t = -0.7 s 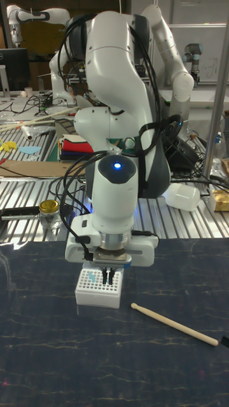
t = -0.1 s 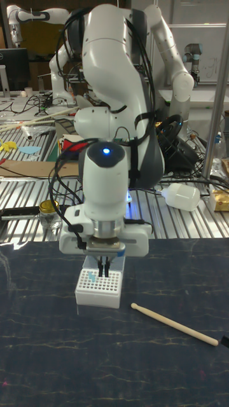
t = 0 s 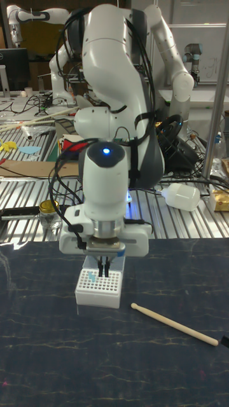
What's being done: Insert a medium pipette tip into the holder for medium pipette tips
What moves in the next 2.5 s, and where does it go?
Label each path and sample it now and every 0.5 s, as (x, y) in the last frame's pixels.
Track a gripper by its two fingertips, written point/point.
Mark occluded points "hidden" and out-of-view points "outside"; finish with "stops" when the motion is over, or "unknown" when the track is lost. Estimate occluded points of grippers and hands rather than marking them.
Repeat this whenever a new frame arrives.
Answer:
light blue pipette tip: (104, 273) (103, 274) (103, 274) (103, 276) (103, 278) (103, 279)
robot gripper: (101, 276)/(107, 276) (100, 277)/(106, 277) (99, 277)/(106, 278) (100, 279)/(106, 279) (100, 280)/(106, 281) (100, 281)/(106, 282)

